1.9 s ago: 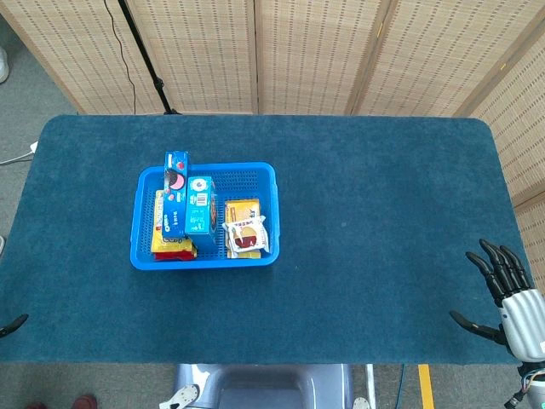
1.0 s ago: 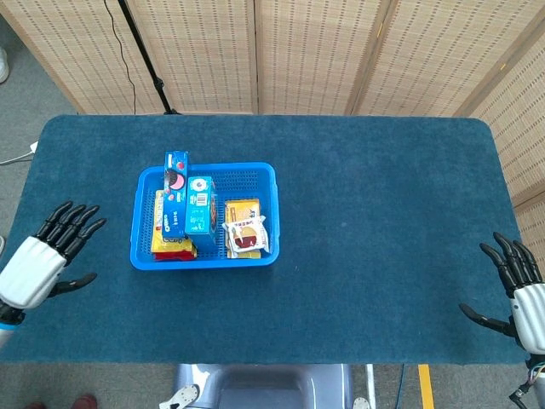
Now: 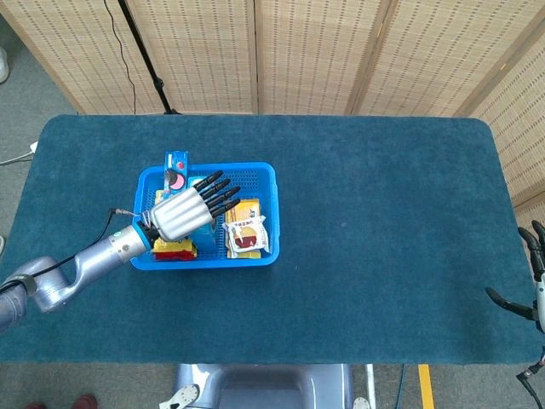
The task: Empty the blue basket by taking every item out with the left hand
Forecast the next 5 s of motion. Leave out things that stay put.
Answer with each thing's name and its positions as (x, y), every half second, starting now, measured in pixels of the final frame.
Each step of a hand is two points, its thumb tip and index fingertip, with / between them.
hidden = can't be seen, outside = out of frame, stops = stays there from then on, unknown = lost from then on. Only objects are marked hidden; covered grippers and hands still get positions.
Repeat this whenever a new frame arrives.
light blue chocolate chip cookie box: (201, 213) (198, 213) (198, 199) (221, 258) (252, 296) (249, 301) (254, 325) stops
long blue Oreo box: (175, 195) (174, 196) (172, 197) (172, 197) (172, 197) (172, 197) (172, 197) (172, 197) (172, 197) (170, 195) (175, 215)
left robot hand: (204, 231)/(240, 201) (187, 235)/(225, 225) (182, 232)/(206, 220) (186, 289)/(207, 283) (221, 317)/(243, 318) (216, 309)/(240, 295) (166, 274)/(198, 238) (139, 227)/(176, 194) (152, 222)/(189, 199) (159, 218)/(192, 204) (158, 241)/(184, 231)
right robot hand: (486, 289)/(519, 228) (488, 290)/(521, 228) (479, 294)/(510, 232) (469, 298)/(495, 235) (467, 297)/(494, 235) (466, 297)/(491, 236) (461, 299)/(483, 237) (458, 298)/(479, 236) (462, 295)/(485, 233) stops

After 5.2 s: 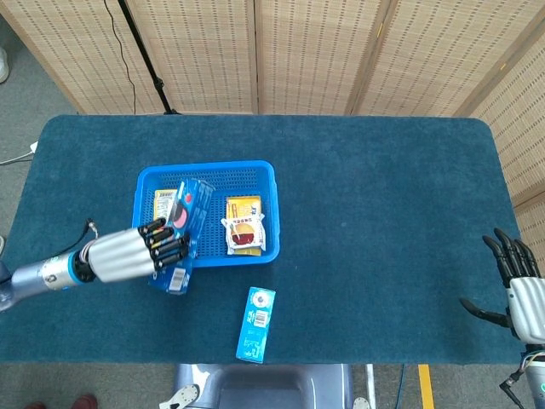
long blue Oreo box: (181, 236) (167, 320) (158, 316) (180, 325) stops
small white cake packet: (244, 233) (244, 233) (244, 233) (244, 233) (244, 233) (244, 233) (244, 233) (244, 233) (244, 232) (229, 216) (149, 212)
left robot hand: (158, 264)/(186, 256) (138, 341)/(163, 344) (136, 332)/(162, 334) (146, 303)/(184, 295) (176, 260)/(213, 231) (217, 243)/(254, 196) (228, 251)/(259, 199) (238, 252)/(259, 199) (243, 249)/(254, 217) (231, 234)/(235, 212) (154, 231)/(153, 203)
right robot hand: (460, 299)/(483, 237) (457, 301)/(479, 238) (453, 302)/(473, 239) (453, 302)/(473, 239) (454, 301)/(473, 238) (457, 300)/(477, 237) (458, 298)/(479, 236) (457, 298)/(478, 236) (456, 299)/(476, 236) (454, 302)/(474, 239) (449, 307)/(466, 242)

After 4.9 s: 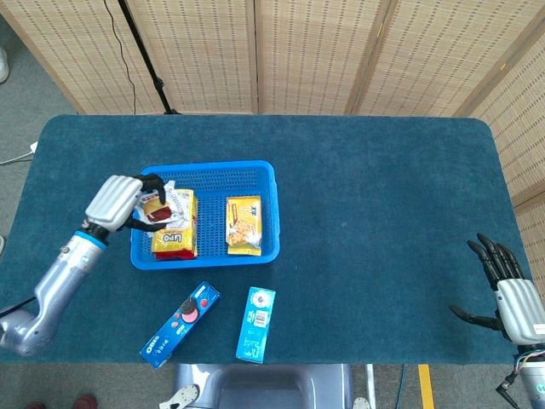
small white cake packet: (159, 205) (109, 240) (101, 253) stops
flat yellow snack packet: (244, 225) (244, 225) (244, 225) (244, 225) (244, 225) (244, 225) (233, 215) (201, 194) (136, 198) (107, 216) (112, 221)
left robot hand: (165, 226)/(163, 203) (108, 250)/(113, 202) (149, 247)/(158, 183) (209, 252)/(229, 194) (240, 250)/(254, 196) (244, 247)/(252, 195) (231, 240)/(238, 188) (201, 218)/(206, 165) (138, 223)/(138, 171) (100, 241)/(95, 181) (141, 229)/(154, 171)
right robot hand: (450, 307)/(468, 242) (445, 308)/(461, 243) (445, 308)/(462, 243) (450, 306)/(467, 241) (453, 305)/(470, 240) (452, 304)/(469, 240) (449, 306)/(466, 241) (446, 309)/(462, 244) (441, 312)/(456, 246) stops

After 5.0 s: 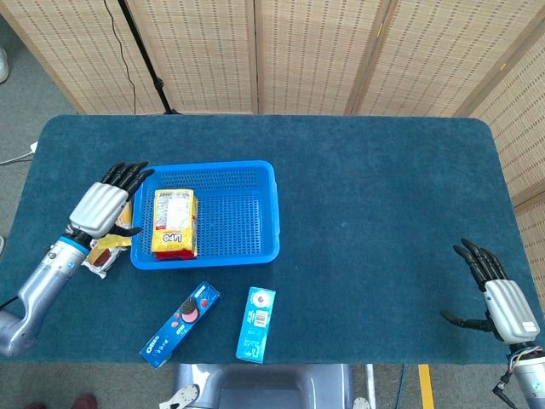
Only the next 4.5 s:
yellow and red Lipo bag: (175, 225) (175, 225) (187, 224) (195, 222) (195, 222) (195, 222) (191, 225) (178, 202) (118, 197) (94, 233)
left robot hand: (141, 229)/(154, 171) (160, 229)/(196, 183) (183, 232)/(220, 189) (217, 224)/(251, 176) (170, 236)/(208, 194) (176, 241)/(213, 207) (176, 243)/(220, 208) (164, 226)/(195, 192) (106, 224)/(126, 180) (79, 260)/(100, 212)
right robot hand: (440, 312)/(454, 246) (445, 309)/(459, 245) (445, 309)/(460, 244) (445, 309)/(461, 244) (442, 311)/(456, 246) (440, 311)/(454, 246) (440, 311)/(454, 246) (439, 315)/(451, 248) (435, 321)/(446, 252) (431, 325)/(440, 256)

